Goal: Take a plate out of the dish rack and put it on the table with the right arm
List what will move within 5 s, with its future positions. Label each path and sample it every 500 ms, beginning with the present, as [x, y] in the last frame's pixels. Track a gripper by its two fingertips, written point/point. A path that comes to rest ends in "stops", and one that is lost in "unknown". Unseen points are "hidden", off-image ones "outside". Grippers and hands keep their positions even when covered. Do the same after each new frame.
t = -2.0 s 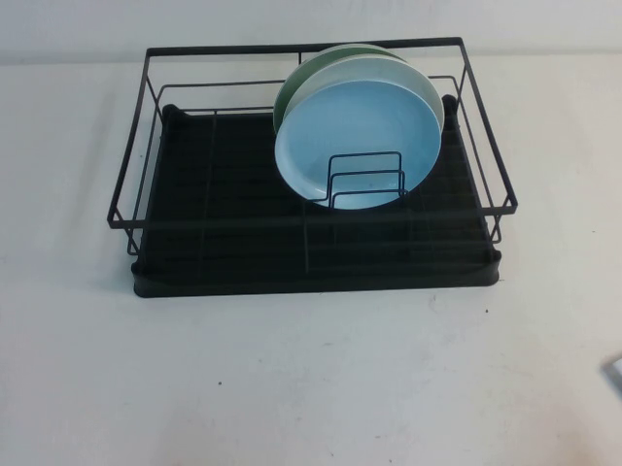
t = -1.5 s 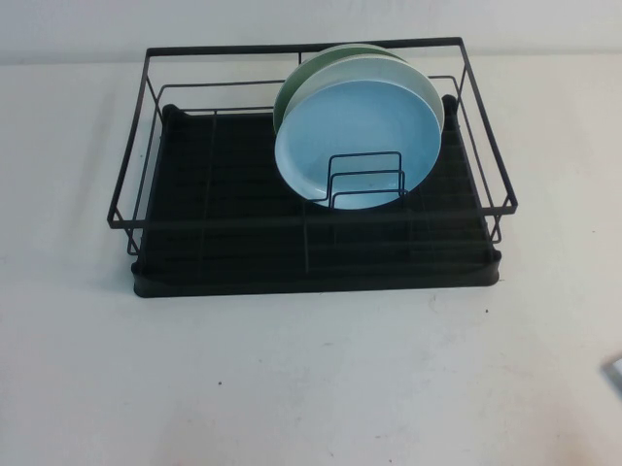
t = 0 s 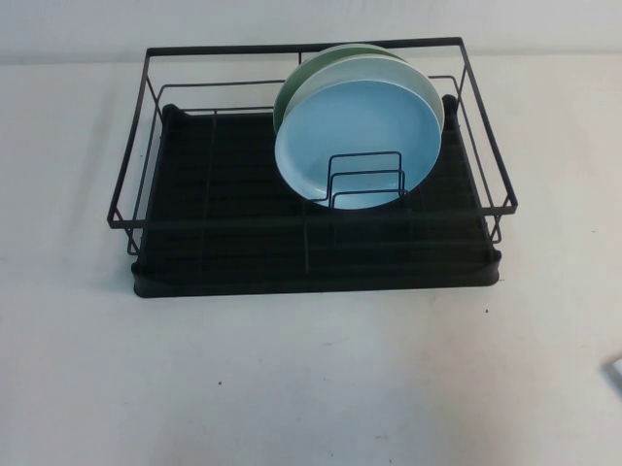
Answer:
light blue plate: [358, 145] [358, 145] [358, 145] [358, 145] [358, 145] [358, 145] [358, 145] [358, 141] [357, 95] [374, 35] [375, 143]
robot's right gripper: outside [562, 128]/[562, 128] [477, 89]/[477, 89] [409, 95]/[424, 79] [391, 87]/[404, 62] [392, 106]/[405, 82] [395, 107]/[406, 84] [398, 100]/[405, 87] [403, 73]/[406, 67] outside [494, 66]/[500, 64]

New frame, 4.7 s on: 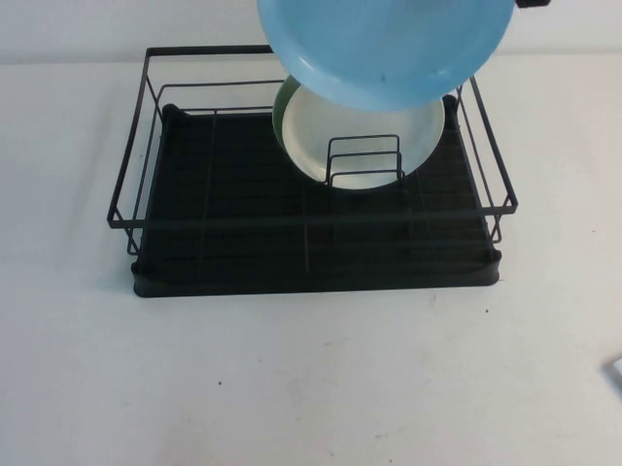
light blue plate: [386, 10] [368, 232] [351, 317] [347, 345] [347, 348] [345, 352] [343, 357] stops
robot's right gripper: outside [453, 196]/[459, 195] [427, 308]/[433, 308] [416, 337]/[421, 338] [413, 333]/[432, 337] [422, 315]/[433, 315] [522, 316]/[522, 316] [584, 353]/[584, 353] outside outside outside

